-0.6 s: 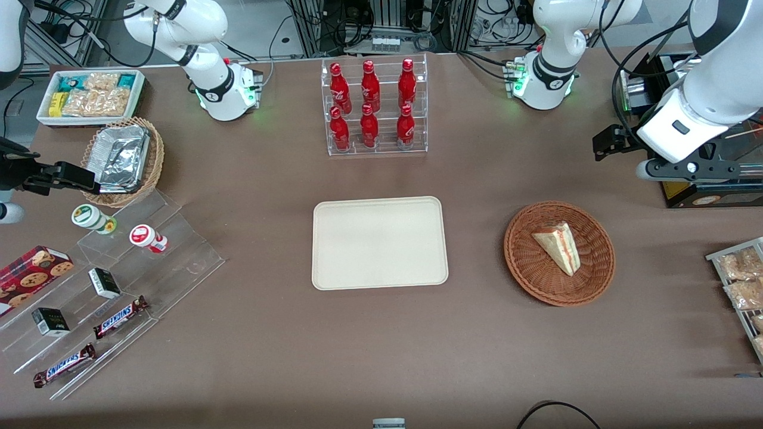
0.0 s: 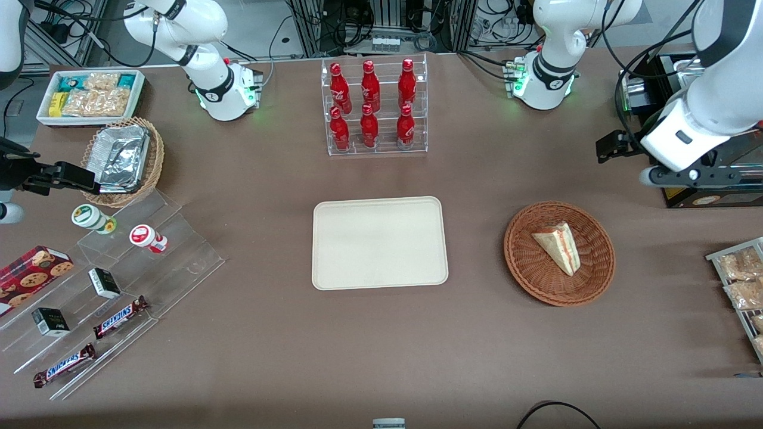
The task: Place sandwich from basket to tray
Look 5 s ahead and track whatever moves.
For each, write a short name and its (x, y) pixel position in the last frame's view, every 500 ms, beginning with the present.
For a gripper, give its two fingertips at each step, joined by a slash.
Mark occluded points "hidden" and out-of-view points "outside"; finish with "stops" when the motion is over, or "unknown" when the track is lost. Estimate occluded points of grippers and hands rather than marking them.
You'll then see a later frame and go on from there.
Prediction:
triangular sandwich: (558, 247) (558, 247) (558, 247) (558, 247) (558, 247) (558, 247) (558, 247) (558, 246) (557, 244) (543, 243) (490, 244)
gripper: (602, 159)/(649, 159) (583, 186)/(625, 186) (565, 207)/(603, 208) (557, 219)/(593, 217) (558, 234)/(587, 219) (555, 238)/(581, 220) (549, 244)/(574, 226) (545, 246)/(567, 231) (555, 235)/(564, 229) (543, 232)/(549, 230) (487, 230)/(493, 229)

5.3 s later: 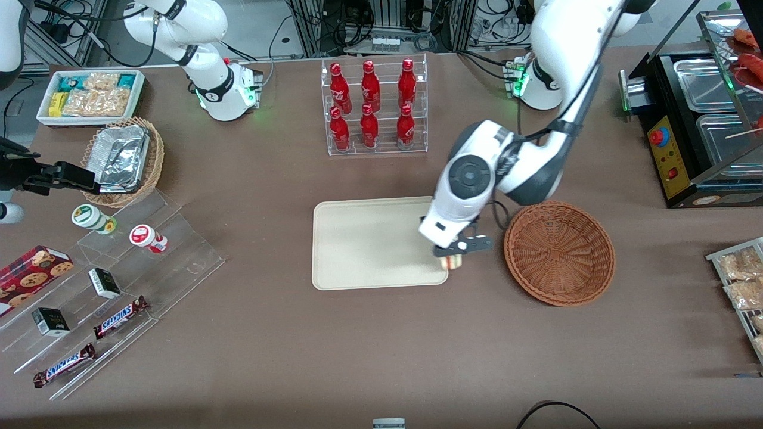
triangular sandwich: (447, 244) (401, 233) (391, 236) (381, 240) stops
gripper: (442, 228)/(449, 226) (395, 214)/(401, 213) (376, 217)/(382, 216) (378, 226)/(383, 225) (378, 229)/(384, 227) (365, 232)/(391, 226) (371, 228)/(405, 222) (430, 240)/(469, 235) (506, 228)/(547, 227) (554, 209)/(597, 211) (593, 182)/(638, 184)

